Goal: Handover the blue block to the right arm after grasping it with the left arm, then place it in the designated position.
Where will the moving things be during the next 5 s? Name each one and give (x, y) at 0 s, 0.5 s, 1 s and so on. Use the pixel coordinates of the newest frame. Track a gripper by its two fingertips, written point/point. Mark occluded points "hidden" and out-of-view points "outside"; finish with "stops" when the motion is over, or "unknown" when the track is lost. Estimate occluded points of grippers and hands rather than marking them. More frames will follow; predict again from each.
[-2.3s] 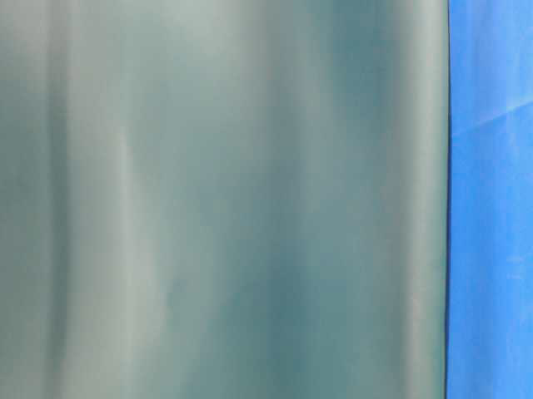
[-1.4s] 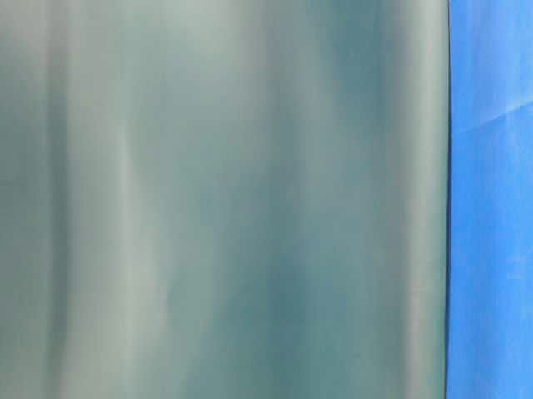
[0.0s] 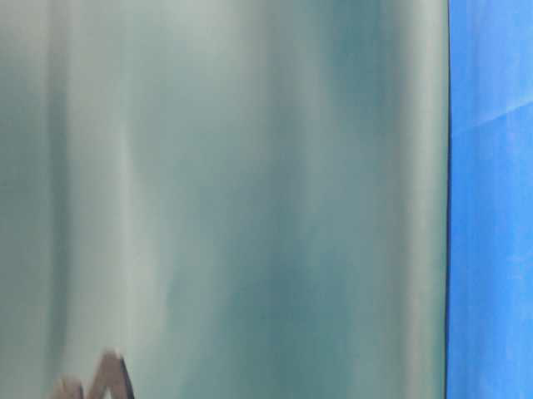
left gripper: (70, 381)/(112, 352) (122, 238)/(155, 234) (176, 224)/(200, 224) (191, 225)/(209, 225) (207, 223)/(222, 225) (215, 222)/(229, 225) (231, 225)/(240, 226) (257, 229)/(257, 228) (286, 233)/(278, 229) outside outside

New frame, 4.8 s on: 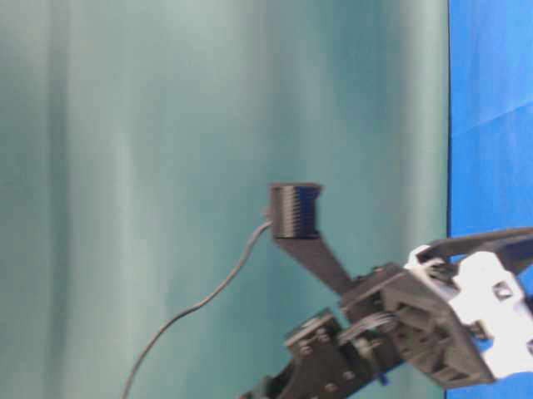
blue block: hidden hidden hidden hidden (488, 254) (328, 249) (235, 266) (231, 268) (228, 265) (205, 255) (150, 273)
left gripper: outside outside outside outside (499, 258)/(491, 251) (359, 252)/(337, 248) (263, 268)/(244, 263) (258, 269)/(239, 264) (255, 265)/(238, 261) (227, 250)/(223, 247) (162, 263)/(177, 257)

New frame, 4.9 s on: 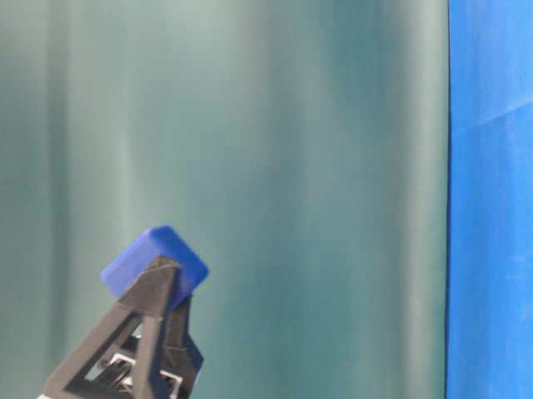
blue block: (155, 273) (129, 277) stops
left gripper: (167, 262)/(181, 257) (137, 267)/(160, 259) stops
right gripper: outside outside outside outside outside outside outside outside outside (86, 266)/(187, 249) (80, 296)/(183, 280)

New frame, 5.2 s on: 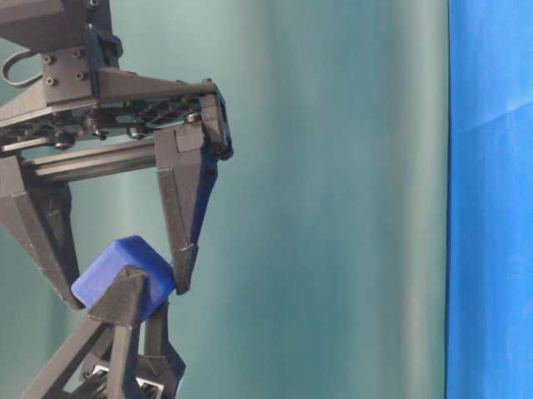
blue block: (126, 280) (122, 283) (123, 284) (123, 282) (105, 224) (82, 146) (79, 132) (81, 121) (92, 118) (101, 117) (101, 117)
left gripper: (136, 270)/(158, 263) (132, 272)/(154, 264) (126, 274)/(155, 263) stops
right gripper: (78, 308)/(182, 292) (86, 312)/(177, 294) (86, 312)/(178, 293) (87, 307)/(179, 288) (72, 251)/(163, 231) (47, 168)/(139, 155) (45, 131)/(117, 136) (66, 116)/(93, 126) (79, 113)/(100, 124) (87, 112)/(110, 124) (87, 112)/(110, 124)

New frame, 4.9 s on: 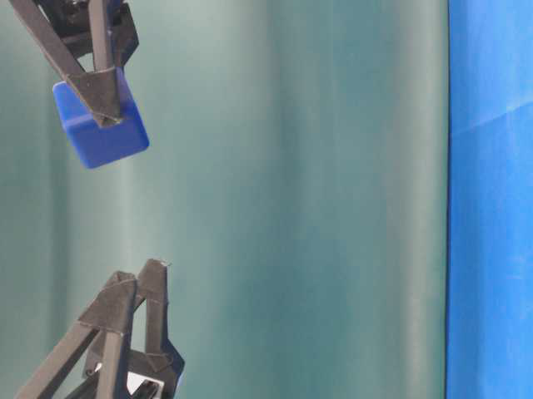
blue block: (101, 117) (102, 117) (169, 89) (185, 82) (287, 116) (441, 183) (531, 245) hidden hidden hidden hidden
right gripper: (87, 112)/(110, 124) (88, 112)/(112, 124) (150, 83)/(184, 91) (166, 75)/(202, 83) (265, 105)/(316, 116) (419, 171)/(480, 188) (526, 231)/(531, 253) (531, 238)/(531, 264) (520, 238)/(524, 263) (490, 228)/(502, 245) (457, 217)/(477, 226)

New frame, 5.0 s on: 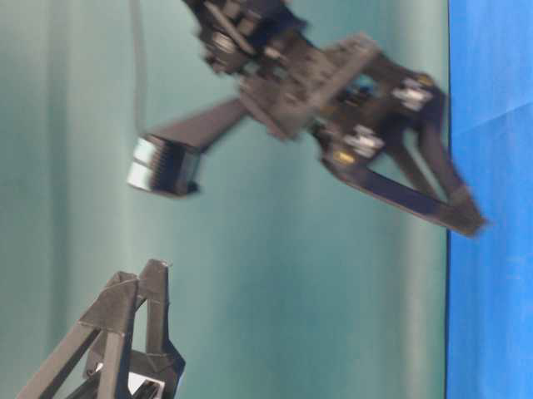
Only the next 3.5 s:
right gripper: (460, 218)/(480, 227) (332, 174)/(338, 175) (218, 112)/(229, 109) (192, 96)/(186, 87) (166, 80)/(142, 64) (142, 75)/(110, 45) stops

